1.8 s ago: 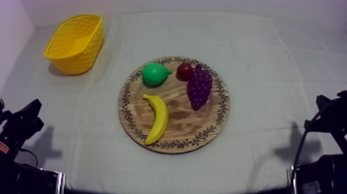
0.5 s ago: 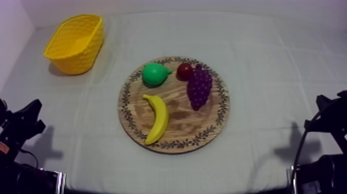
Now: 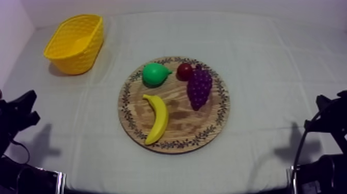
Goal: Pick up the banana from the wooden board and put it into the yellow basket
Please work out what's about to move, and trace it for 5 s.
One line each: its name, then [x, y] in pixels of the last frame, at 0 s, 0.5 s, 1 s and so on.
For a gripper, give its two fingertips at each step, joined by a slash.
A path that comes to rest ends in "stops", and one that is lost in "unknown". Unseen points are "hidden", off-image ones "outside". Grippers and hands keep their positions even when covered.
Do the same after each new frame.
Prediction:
yellow banana: [159, 120] [159, 120] [159, 120] [159, 120] [159, 120] [159, 120] [159, 120] [159, 120] [157, 119] [155, 119] [156, 113]
robot's left gripper: [35, 94]/[35, 94] [40, 48]/[40, 48] [87, 31]/[87, 31] [131, 67]/[131, 67] [133, 98]/[135, 98] [123, 105]/[153, 112] [126, 103]/[161, 114] [131, 106]/[167, 114] [138, 113]/[172, 122] [145, 116]/[166, 122] [155, 114]/[168, 120]

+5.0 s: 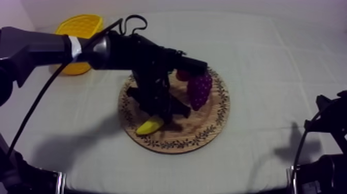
yellow banana: [156, 113] [135, 58] [87, 19] [71, 28] [73, 43] [76, 51] hidden hidden hidden hidden hidden
robot's left gripper: [155, 114]/[168, 120] [143, 67]/[157, 71] [86, 13]/[99, 14] [69, 31]/[80, 30] [75, 45]/[85, 43] [75, 42]/[88, 42] [74, 38]/[76, 38] [62, 42]/[64, 42] [49, 70]/[50, 70] [42, 101]/[43, 101] [39, 105]/[39, 105]

